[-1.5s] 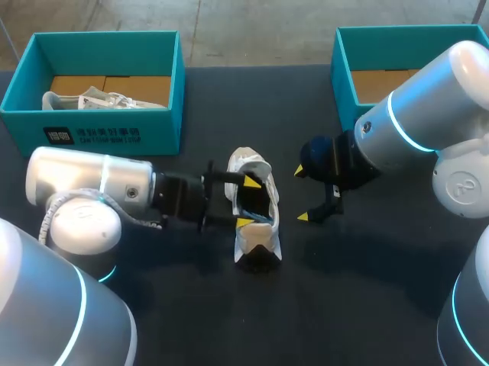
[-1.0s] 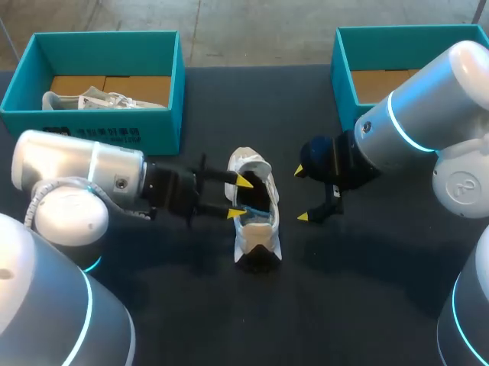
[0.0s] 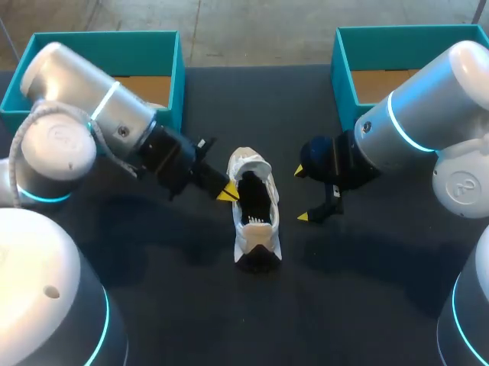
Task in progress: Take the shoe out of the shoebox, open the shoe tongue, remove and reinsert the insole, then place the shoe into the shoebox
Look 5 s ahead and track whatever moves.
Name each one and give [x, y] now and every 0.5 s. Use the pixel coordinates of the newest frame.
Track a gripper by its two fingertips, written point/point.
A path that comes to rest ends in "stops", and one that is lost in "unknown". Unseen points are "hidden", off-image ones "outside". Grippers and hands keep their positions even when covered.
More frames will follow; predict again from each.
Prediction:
robot's left gripper: [237, 197]/[237, 198] [238, 194]/[237, 195] [232, 198]/[231, 198] [232, 181]/[231, 181] [235, 167]/[235, 167] [248, 168]/[248, 168] [258, 172]/[257, 172] [263, 192]/[262, 192] [259, 206]/[258, 206] [257, 221]/[256, 221] [261, 225]/[260, 225]
robot's right gripper: [302, 217]/[300, 178] [313, 210]/[310, 171] [339, 195]/[333, 157] [360, 174]/[352, 136] [370, 165]/[360, 128] stops

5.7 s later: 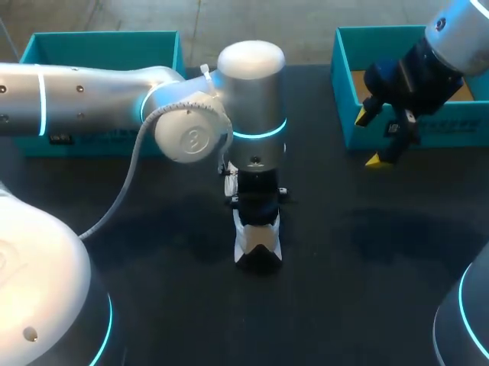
robot's left gripper: [261, 235]/[261, 235] [259, 235]/[259, 235] [258, 235]/[258, 235] [260, 203]/[259, 203] [259, 188]/[247, 189] [272, 187]/[232, 191] [271, 182]/[231, 186] [265, 150]/[224, 156] [256, 145]/[224, 149] [254, 158]/[240, 159] [255, 172]/[240, 172]

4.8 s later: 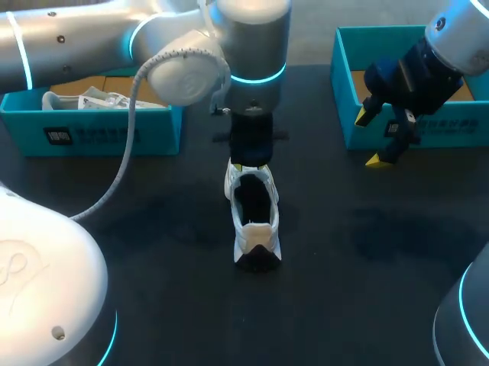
robot's left gripper: [256, 167]/[241, 168] [255, 174]/[239, 174] [259, 174]/[244, 175] [255, 188]/[247, 189] [254, 193]/[248, 194] [259, 172]/[232, 183] [262, 173]/[225, 192] [256, 174]/[234, 206] [247, 194]/[243, 233] [253, 213]/[252, 253] [252, 230]/[256, 269]

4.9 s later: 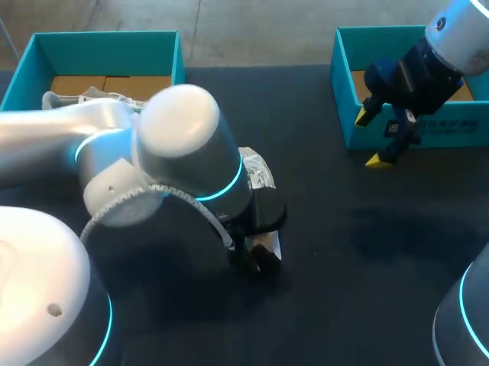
white and beige sneaker: [254, 208] [254, 208] [254, 208] [254, 208] [251, 197] [244, 174] [236, 150] [232, 140] [230, 132] [210, 108] [166, 81]
robot's left gripper: [251, 227]/[254, 267] [256, 229]/[260, 268] [260, 227]/[264, 265] [258, 234]/[260, 260] [254, 247]/[254, 253] [251, 219]/[251, 225] [238, 191]/[238, 197] [234, 189]/[234, 195] [233, 179]/[233, 185] [208, 157]/[207, 162] [154, 125]/[152, 130]

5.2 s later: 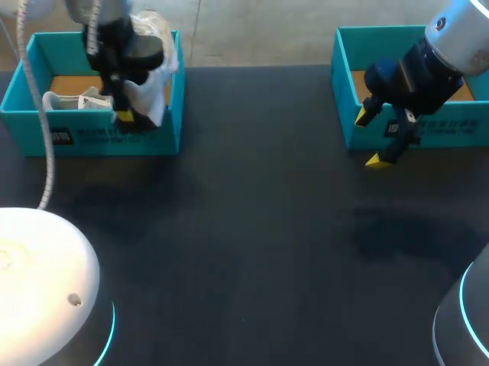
white and beige sneaker: [146, 72] [109, 52] [73, 32] [66, 22] [69, 16] [85, 17] [98, 19] [100, 21] [91, 13] [82, 8] [85, 13]
robot's left gripper: [131, 115]/[129, 119] [83, 89]/[82, 93] [67, 69]/[66, 72] [62, 51]/[62, 55] [64, 48]/[64, 51] [55, 38]/[52, 42] [56, 39]/[51, 42] [40, 40]/[33, 42] [26, 19]/[18, 18] [20, 15]/[13, 15] [22, 16]/[15, 15]

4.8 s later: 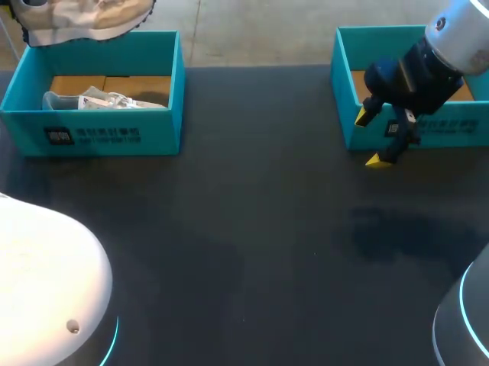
white and beige sneaker: [83, 8] [90, 20] [95, 34] [102, 49] [110, 61] [113, 68] [113, 72] [114, 76] stops
robot's left gripper: [20, 15]/[13, 15] [29, 25]/[22, 25] [35, 39]/[29, 39] [45, 54]/[39, 53] [55, 66]/[49, 66] [62, 77]/[56, 76] [63, 83]/[57, 82] [76, 76]/[46, 76] [79, 51]/[44, 54] [84, 21]/[48, 26] [84, 20]/[48, 25]

